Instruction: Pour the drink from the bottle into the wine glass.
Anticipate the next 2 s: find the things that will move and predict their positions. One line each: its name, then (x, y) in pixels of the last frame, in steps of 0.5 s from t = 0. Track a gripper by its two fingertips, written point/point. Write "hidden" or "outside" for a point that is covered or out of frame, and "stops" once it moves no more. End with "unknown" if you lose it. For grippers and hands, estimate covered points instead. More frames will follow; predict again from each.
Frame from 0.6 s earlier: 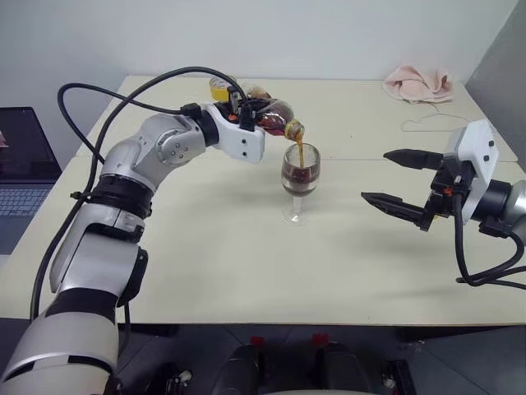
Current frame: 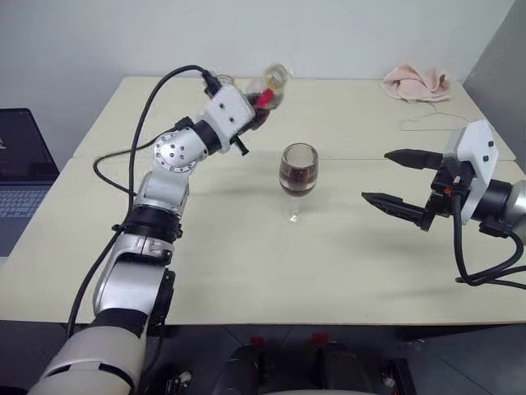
plastic bottle of dark drink: (263, 100) (200, 153) (185, 159) stops
left gripper: (251, 96)/(270, 113) (189, 153)/(213, 158) (174, 160)/(199, 165) (169, 160)/(200, 167) (162, 165)/(196, 176)
right gripper: (384, 155)/(362, 194) (373, 140)/(353, 184) (368, 142)/(351, 186) (366, 144)/(349, 188) (369, 143)/(353, 185)

